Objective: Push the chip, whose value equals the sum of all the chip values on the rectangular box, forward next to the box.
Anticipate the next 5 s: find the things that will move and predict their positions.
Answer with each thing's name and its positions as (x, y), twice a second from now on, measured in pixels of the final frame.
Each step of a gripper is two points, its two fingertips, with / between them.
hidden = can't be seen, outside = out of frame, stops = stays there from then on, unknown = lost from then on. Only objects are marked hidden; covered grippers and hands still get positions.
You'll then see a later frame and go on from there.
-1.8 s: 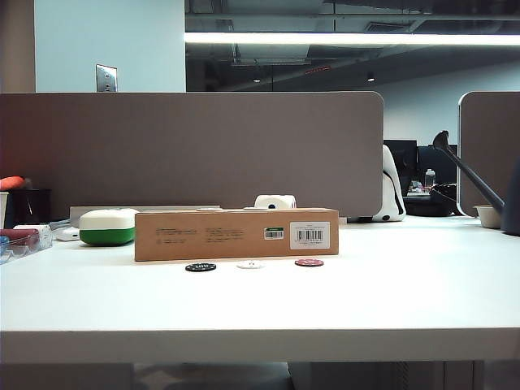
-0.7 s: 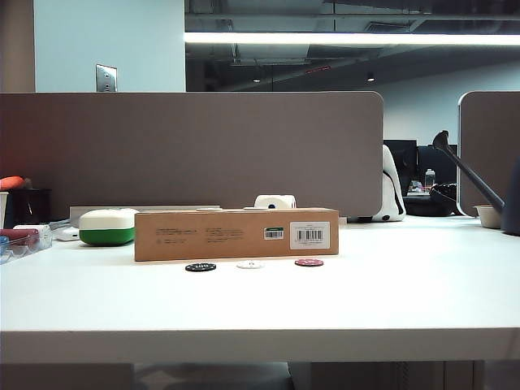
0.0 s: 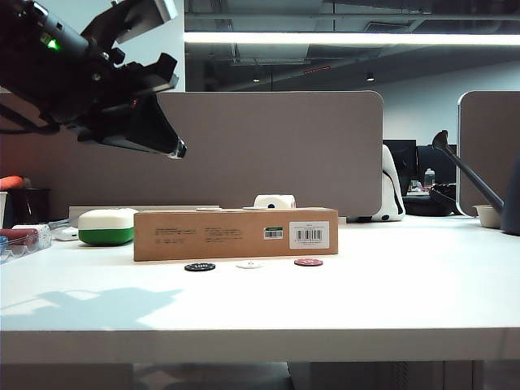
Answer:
robot's left gripper: (187, 154)/(187, 154) (187, 107)/(187, 107) (174, 97)/(174, 97) (206, 140)/(206, 140) (199, 145)/(199, 145) (189, 124)/(189, 124) (190, 125)/(190, 125) (190, 125)/(190, 125) (191, 125)/(191, 125) (191, 124)/(191, 124) (194, 121)/(194, 121)
robot's right gripper: outside outside outside outside outside outside outside outside (431, 61)/(431, 61) (353, 131)/(353, 131) (355, 137)/(355, 137)

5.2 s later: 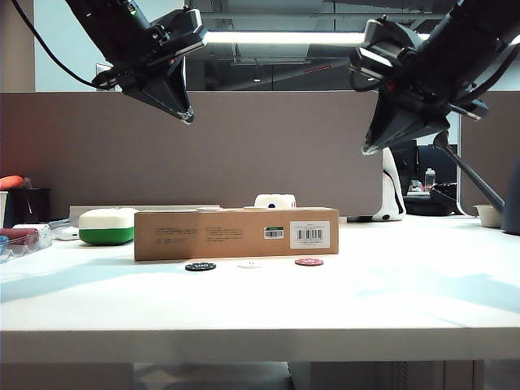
robot's left gripper: (193, 122)/(193, 122) (189, 136)/(189, 136) (189, 137)/(189, 137) (218, 132)/(218, 132) (215, 133)/(215, 133) (215, 133)/(215, 133) (215, 133)/(215, 133) (215, 133)/(215, 133) (215, 133)/(215, 133) (204, 77)/(204, 77) outside
robot's right gripper: (355, 148)/(355, 148) (350, 221)/(350, 221) (326, 231)/(326, 231) (312, 256)/(312, 256) (303, 265)/(303, 265) (299, 265)/(299, 265) (301, 261)/(301, 261) (305, 259)/(305, 259) (319, 189)/(319, 189) (386, 35)/(386, 35) outside

